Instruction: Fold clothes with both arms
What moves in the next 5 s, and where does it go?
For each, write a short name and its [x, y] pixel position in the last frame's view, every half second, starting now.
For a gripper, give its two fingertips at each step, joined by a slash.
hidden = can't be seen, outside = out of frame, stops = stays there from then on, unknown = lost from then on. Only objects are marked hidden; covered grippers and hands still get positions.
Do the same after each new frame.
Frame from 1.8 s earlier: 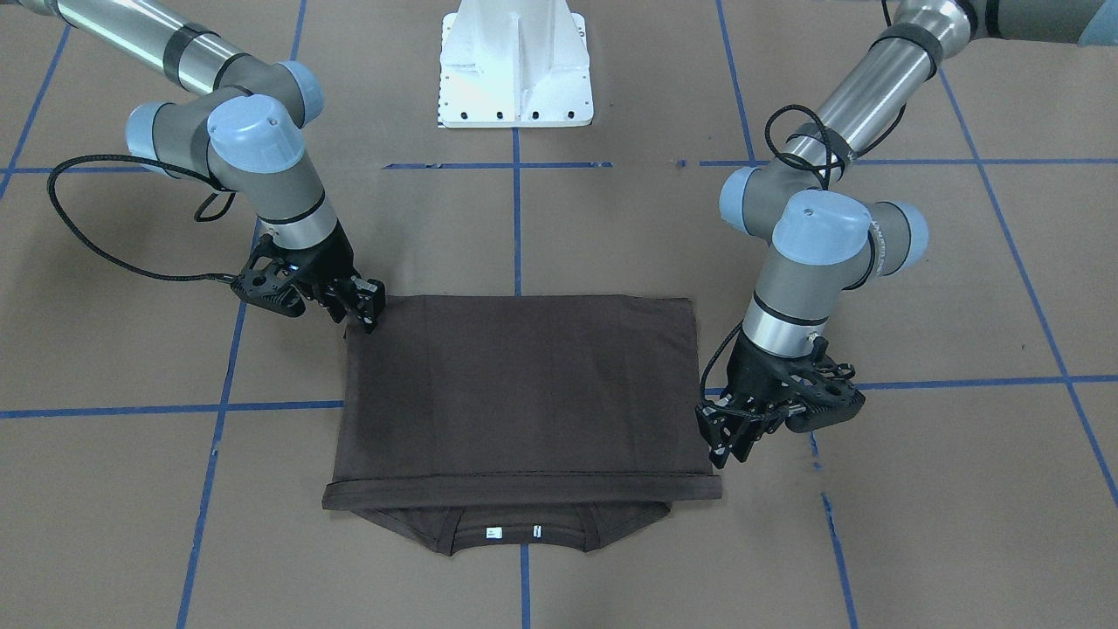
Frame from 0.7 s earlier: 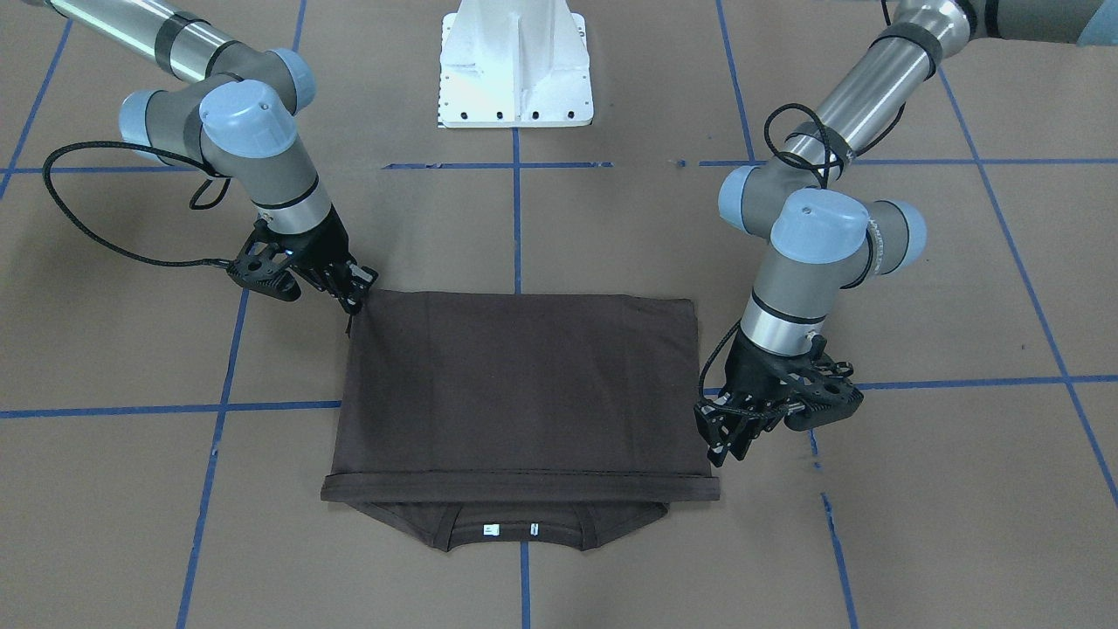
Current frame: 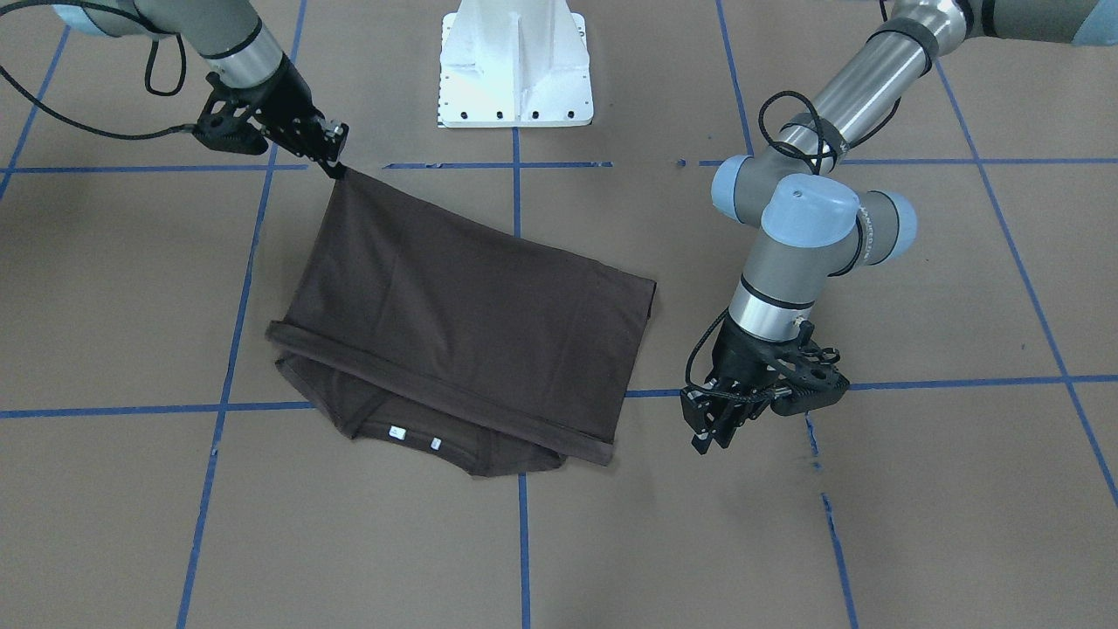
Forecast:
dark brown T-shirt: [459, 334] [442, 291] [440, 287] [440, 287] [452, 290] [480, 297] [515, 331] [538, 377] [541, 398] stops
robot's left gripper: [720, 446]/[700, 451] [704, 381]/[685, 384] [660, 289]/[645, 293] [630, 270]/[615, 275] [629, 270]/[615, 276] [642, 284]/[642, 284] [684, 353]/[684, 353] [677, 470]/[677, 470] [645, 516]/[644, 517] [675, 445]/[640, 455] [686, 375]/[643, 374]
robot's right gripper: [341, 176]/[341, 176] [379, 87]/[358, 87] [382, 108]/[332, 107] [341, 160]/[291, 155] [336, 169]/[286, 163] [335, 172]/[286, 165] [340, 170]/[290, 164] [354, 167]/[304, 163] [389, 178]/[339, 175] [442, 220]/[390, 214] [478, 233]/[423, 231]

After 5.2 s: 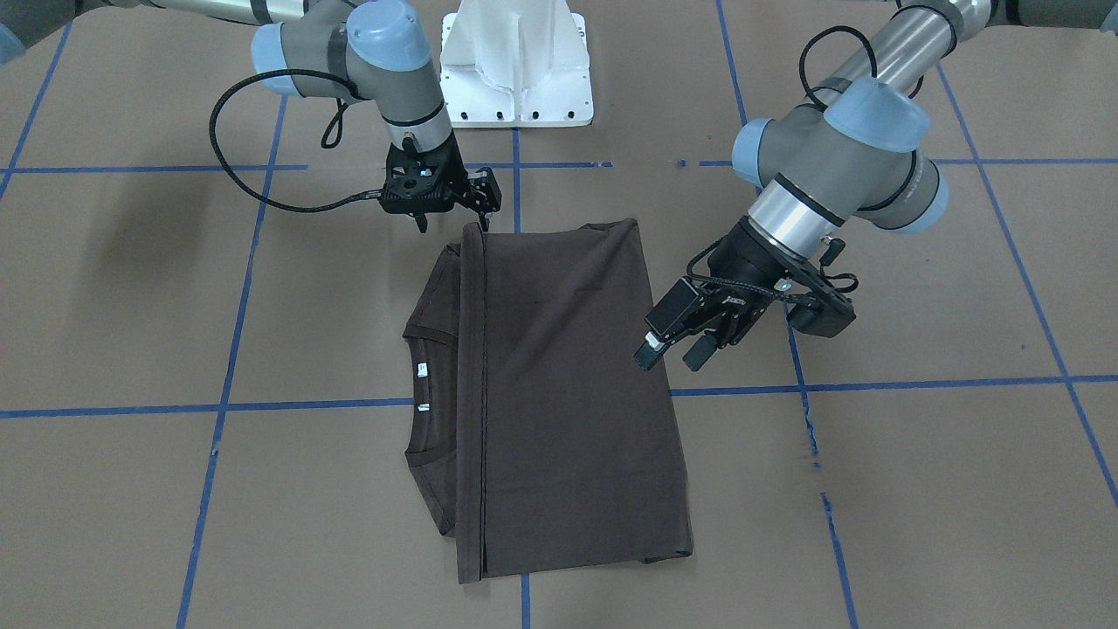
robot's right gripper: [485, 229]/[428, 230] [483, 223]/[427, 233] [481, 229]/[427, 242] [467, 245]/[413, 260] [417, 256]/[361, 271] [437, 249]/[377, 261] [457, 249]/[405, 239] [470, 246]/[436, 230] [471, 258]/[440, 242] stops

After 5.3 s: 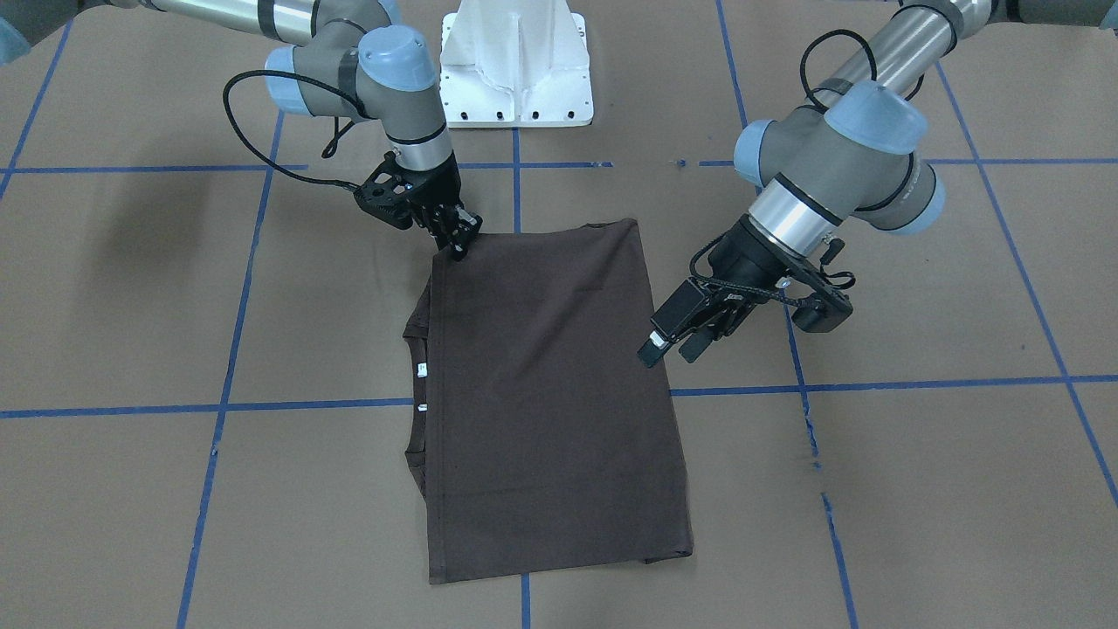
dark brown T-shirt: [548, 402] [547, 399] [546, 395] [542, 389] [542, 388] [542, 388] [540, 384] [540, 382] [526, 346] [507, 304] [503, 313]
robot's left gripper: [683, 360]/[644, 362] [685, 357]/[647, 359] [649, 265]/[615, 267] [651, 224]/[613, 235] [645, 219]/[611, 231] [637, 225]/[620, 232] [637, 228]/[626, 232] [629, 226]/[627, 227] [619, 203]/[618, 203] [613, 136]/[611, 137] [609, 157]/[607, 157]
robot's right gripper: [463, 259]/[446, 250] [460, 249]/[459, 248] [464, 234]/[462, 233] [458, 231]/[456, 230] [458, 230]/[456, 229] [459, 229]/[457, 228] [460, 225]/[459, 225] [460, 224]/[458, 223] [446, 211]/[445, 210] [431, 136]/[429, 135] [433, 172]/[432, 172]

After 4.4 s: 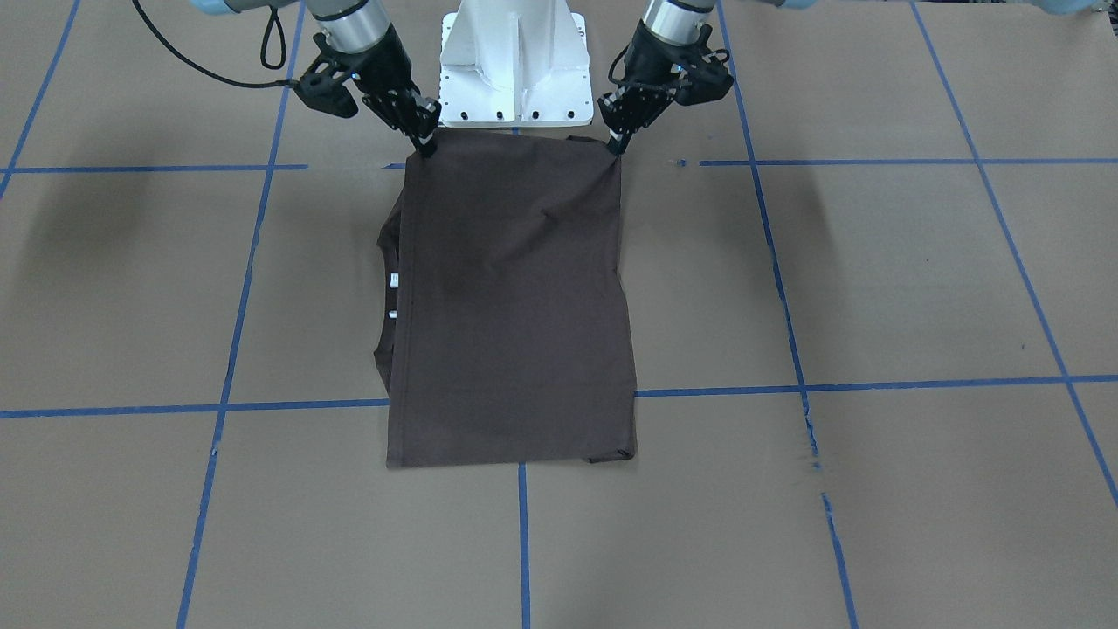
dark brown T-shirt: [508, 302] [504, 311] [500, 320] [501, 329] [502, 338] stops
robot's left gripper: [614, 155]/[612, 155] [610, 138]/[609, 138] [616, 217]/[614, 217] [627, 295]/[625, 296] [642, 405]/[636, 407] [717, 398]/[664, 407] [807, 352]/[740, 344] [1069, 362]/[989, 338] outside outside outside
robot's right gripper: [431, 154]/[429, 153] [431, 147]/[429, 146] [425, 243]/[423, 242] [424, 295]/[422, 294] [426, 372]/[414, 365] [421, 413]/[370, 389] [306, 405]/[249, 390] [47, 406]/outside outside outside outside

